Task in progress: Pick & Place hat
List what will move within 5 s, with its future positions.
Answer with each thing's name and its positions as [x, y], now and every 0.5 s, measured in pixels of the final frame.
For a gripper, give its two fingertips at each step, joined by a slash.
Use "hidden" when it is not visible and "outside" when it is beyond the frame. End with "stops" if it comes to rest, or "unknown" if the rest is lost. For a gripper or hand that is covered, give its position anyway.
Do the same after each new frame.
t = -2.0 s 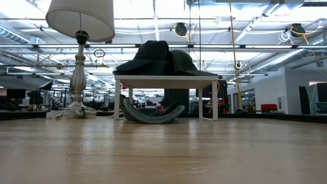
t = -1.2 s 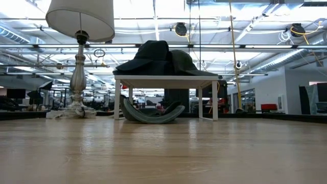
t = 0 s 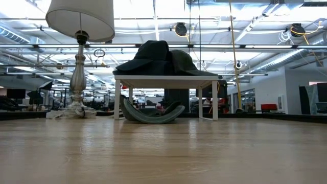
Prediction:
olive green baseball cap: hidden hidden hidden hidden hidden hidden [180, 1] [174, 10] [182, 15] [186, 29] [187, 43]
robot's left gripper: outside outside outside outside outside outside outside outside outside outside [188, 18]/[188, 18]

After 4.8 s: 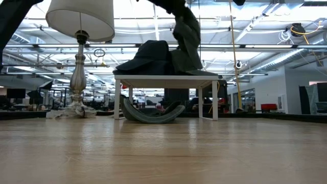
olive green baseball cap: [188, 39] [185, 49] [188, 55] [189, 59] [189, 60] [189, 59] [189, 56] [188, 55] [187, 58] stops
robot's left gripper: [191, 11]/[191, 11] [184, 25]/[184, 26] [185, 42]/[185, 42] [180, 50]/[181, 50] [183, 50]/[184, 52] [181, 45]/[183, 49] [174, 39]/[176, 42] [174, 27]/[178, 30] [167, 26]/[171, 29] [172, 45]/[176, 47] [174, 44]/[179, 45]

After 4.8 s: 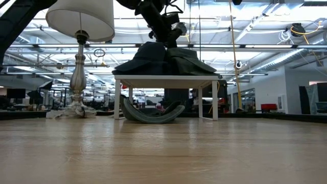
robot's left gripper: [173, 48]/[177, 49] [176, 35]/[181, 35] outside outside outside outside outside outside outside outside outside
robot's right gripper: outside outside/[213, 5] [210, 31]/[207, 28] [211, 59]/[211, 51] [208, 66]/[208, 57] [204, 68]/[205, 60] [203, 69]/[203, 62] [203, 66]/[203, 66] [201, 58]/[201, 58] [202, 52]/[202, 52] [195, 25]/[197, 25]

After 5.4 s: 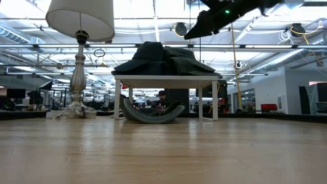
olive green baseball cap: [186, 59] [186, 59] [186, 57] [188, 53] [189, 51] [189, 55] [189, 59] [190, 61] stops
robot's right gripper: [186, 38]/[189, 38] [177, 43]/[180, 41] [178, 51]/[181, 49] [178, 49]/[178, 49] [185, 32]/[185, 32] [186, 52]/[186, 52] [183, 29]/[186, 29] [178, 45]/[181, 46] [173, 63]/[176, 64] [178, 33]/[180, 35] [190, 16]/[193, 21]

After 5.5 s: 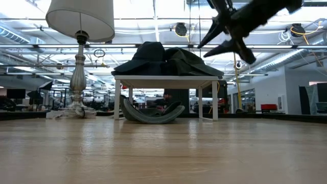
gray-green baseball cap: [152, 110] [152, 110] [152, 110] [152, 110] [151, 110] [151, 110] [149, 109] [156, 102] [173, 54] [191, 21] [208, 23]
robot's right gripper: [200, 48]/[205, 55] [195, 78]/[207, 94] [177, 91]/[188, 106] [177, 92]/[188, 107] [175, 93]/[186, 107] [176, 103]/[187, 116] [176, 111]/[177, 112] [196, 107]/[196, 108] [209, 49]/[210, 49] [220, 19]/[220, 19] [234, 15]/[234, 15]

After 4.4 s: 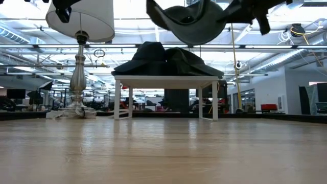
gray-green baseball cap: [186, 21] [207, 22] [211, 25] [206, 26] [199, 33] [195, 41] [194, 49] [194, 52] [194, 55] stops
robot's left gripper: outside outside outside outside outside outside outside outside outside outside [84, 5]/outside
robot's right gripper: [217, 21]/[217, 22] [233, 16]/[233, 16] [237, 16]/[237, 16] [229, 24]/[229, 24] [218, 23]/[218, 23] [211, 33]/[211, 33] [214, 49]/[214, 48] [212, 52]/[213, 46] [208, 57]/[210, 48] [206, 44]/[210, 40] [213, 20]/[213, 25]

